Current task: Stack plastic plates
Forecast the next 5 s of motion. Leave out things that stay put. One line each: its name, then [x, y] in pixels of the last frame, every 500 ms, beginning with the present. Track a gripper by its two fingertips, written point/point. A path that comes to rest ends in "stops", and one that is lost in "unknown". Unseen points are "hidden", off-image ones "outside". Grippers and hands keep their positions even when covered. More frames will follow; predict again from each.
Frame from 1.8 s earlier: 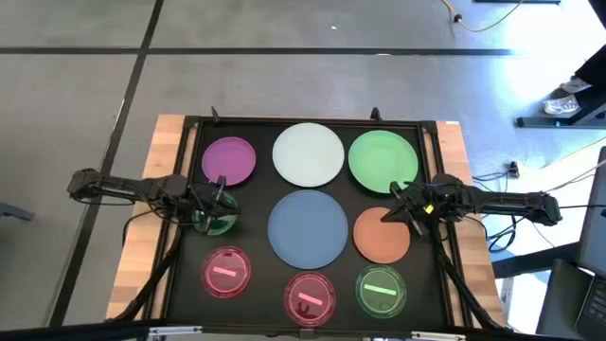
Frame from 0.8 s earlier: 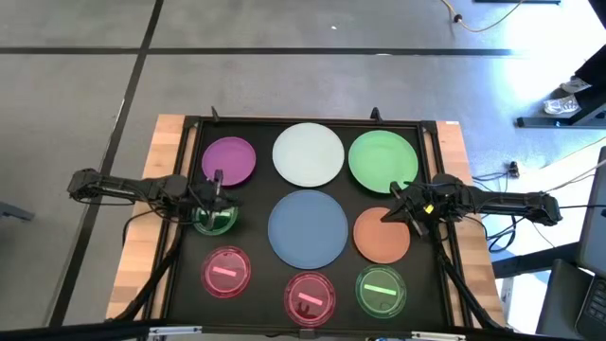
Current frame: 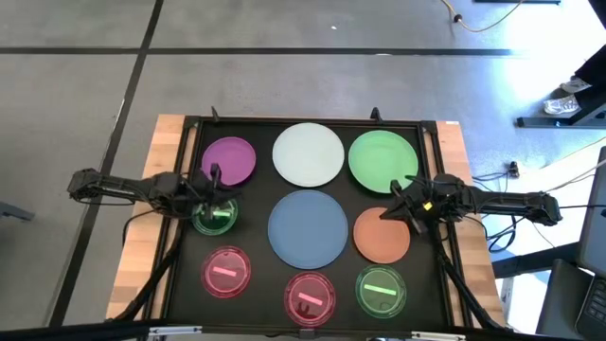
white plate: [308, 154] [308, 154] [308, 154] [308, 154] [308, 154] [308, 154] [308, 154] [308, 154] [304, 150] [301, 153] [311, 182]
left gripper: [242, 191]/[242, 194] [238, 170]/[238, 173] [261, 169]/[261, 172] [294, 172]/[294, 174] [310, 172]/[311, 178] [306, 172]/[308, 181] [299, 173]/[301, 182] [293, 174]/[294, 184] [291, 174]/[292, 177] [292, 180]/[293, 183] [296, 212]/[296, 214]
right gripper: [379, 216]/[380, 219] [378, 194]/[378, 197] [378, 184]/[378, 187] [382, 173]/[382, 176] stops

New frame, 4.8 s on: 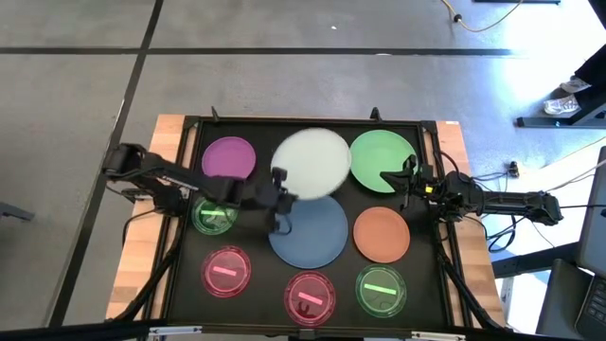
white plate: [311, 164] [313, 209] [313, 227] stops
left gripper: [297, 195]/[297, 198] [294, 236]/[294, 239] [292, 248]/[291, 253] [290, 240]/[289, 248] [288, 233]/[286, 243] [268, 193]/[277, 192] [266, 175]/[274, 182] [279, 189]/[284, 196] [277, 190]/[282, 197] stops
right gripper: [380, 172]/[380, 175] [380, 172]/[380, 175] [380, 172]/[380, 175] [380, 172]/[380, 175] [380, 172]/[380, 175] [380, 172]/[380, 175] [379, 170]/[379, 172] [367, 174]/[367, 179] [363, 176]/[365, 183] [361, 179]/[364, 186] [365, 182]/[366, 185]

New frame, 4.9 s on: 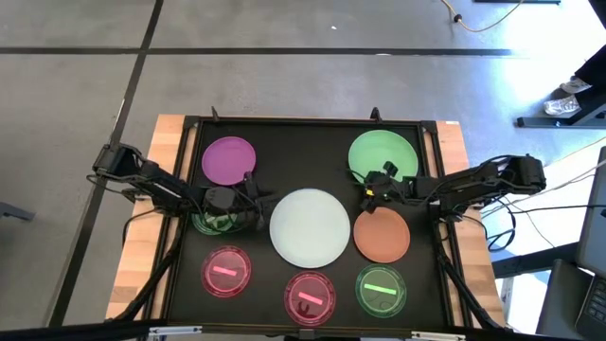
light green plate: [383, 162] [374, 156] [352, 182] [331, 207] [313, 227] stops
left gripper: [275, 191]/[280, 198] [275, 191]/[280, 198] [276, 192]/[281, 199] [277, 193]/[282, 199] [277, 193]/[282, 200] [277, 194]/[282, 201] [278, 196]/[283, 204] [259, 186]/[264, 194] [243, 178]/[247, 186] [238, 177]/[242, 184] [242, 177]/[243, 181]
right gripper: [366, 183]/[367, 186] [360, 178]/[361, 181] [351, 203]/[352, 206] [343, 229]/[344, 232] [335, 250]/[336, 253] [330, 250]/[331, 253] [329, 243]/[332, 251] [346, 245]/[348, 254] [360, 246]/[360, 256] stops

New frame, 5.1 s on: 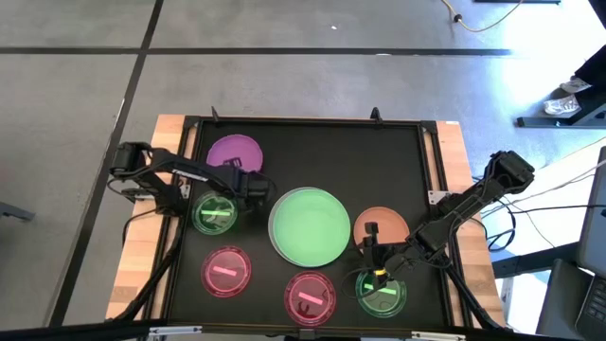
purple plate: [235, 158] [274, 177] [307, 220] [308, 223] [308, 226] stops
left gripper: [242, 177]/[243, 180] [272, 200]/[273, 203] [294, 243]/[294, 246] [294, 245]/[294, 248] [289, 242]/[291, 247] [282, 237]/[287, 246] [277, 233]/[280, 243] [273, 230]/[272, 239] [271, 228]/[270, 237] stops
right gripper: [357, 245]/[359, 255] [356, 245]/[358, 255] [354, 245]/[357, 255] [352, 245]/[355, 254] [357, 238]/[360, 249] [364, 230]/[365, 243] [369, 220]/[370, 232] [373, 210]/[375, 219] [376, 208]/[378, 215] stops

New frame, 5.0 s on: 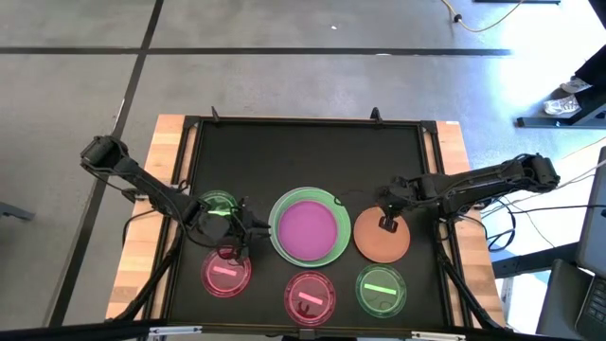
orange plate: [382, 235] [382, 235] [381, 232] [378, 226] [370, 222] [339, 217] [320, 227] [314, 232] stops
left gripper: [272, 225]/[272, 235] [272, 225]/[272, 235] [272, 225]/[272, 235] [272, 225]/[272, 235] [272, 225]/[272, 234] [272, 224]/[272, 233] [273, 224]/[273, 233] [273, 224]/[273, 233] [276, 224]/[276, 234] [264, 224]/[264, 232] [241, 223]/[242, 229]
right gripper: [378, 207]/[380, 215] [381, 208]/[383, 213] [383, 205]/[384, 208] [380, 199]/[381, 202] [375, 193]/[376, 196] [348, 189]/[348, 192] [326, 199]/[327, 202] [325, 203]/[326, 212] [332, 227]/[335, 237] [337, 243]/[342, 251] [340, 245]/[345, 252]

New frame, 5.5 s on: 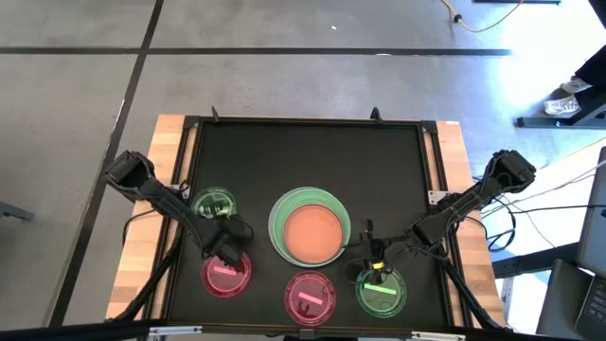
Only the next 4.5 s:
translucent green plate: [213, 208] [219, 204] [254, 213] [293, 230] [308, 233] stops
translucent green plate: [381, 291] [381, 291] [381, 291] [381, 291] [381, 291] [381, 291] [381, 291] [381, 291] [383, 286] [369, 278]
left gripper: [218, 222]/[220, 225] [220, 218]/[222, 221] [246, 227]/[248, 230] [280, 244]/[281, 247] [297, 250]/[297, 254] [286, 248]/[288, 256] [272, 260]/[269, 269] [273, 252]/[270, 260] stops
right gripper: [342, 246]/[347, 253] [342, 246]/[347, 253] [342, 245]/[347, 253] [342, 245]/[347, 253] [345, 247]/[350, 255] [359, 257]/[365, 264] [376, 257]/[380, 266] [379, 260]/[382, 269] [383, 263]/[383, 266] [375, 257]/[376, 260]

